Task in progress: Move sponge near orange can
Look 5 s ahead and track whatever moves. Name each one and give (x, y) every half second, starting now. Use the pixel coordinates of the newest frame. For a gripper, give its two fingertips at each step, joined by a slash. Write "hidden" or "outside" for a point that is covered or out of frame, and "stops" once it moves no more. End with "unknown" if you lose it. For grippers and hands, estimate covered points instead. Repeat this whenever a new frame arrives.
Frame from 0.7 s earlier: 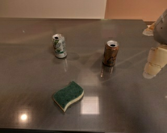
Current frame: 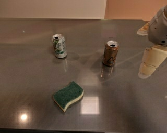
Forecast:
green and yellow sponge: (69, 96) (69, 96) (69, 96) (69, 96) (69, 96) (69, 96) (69, 96) (69, 96) (70, 95) (80, 86) (94, 78)
robot gripper: (142, 77)/(138, 33) (126, 82)/(120, 39) (110, 86)/(101, 44) (98, 92)/(86, 51) (92, 99)/(77, 60) (86, 106)/(68, 69) (82, 107)/(67, 78) (79, 104)/(71, 84) (79, 100)/(74, 86) (88, 92)/(84, 78) (101, 85)/(98, 72)

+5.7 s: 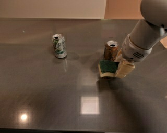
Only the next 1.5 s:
green and yellow sponge: (112, 69) (116, 67) (119, 65) (118, 68)
robot gripper: (118, 77)/(117, 64) (121, 74)/(120, 62) (124, 72)/(122, 60) (123, 76)/(122, 54)

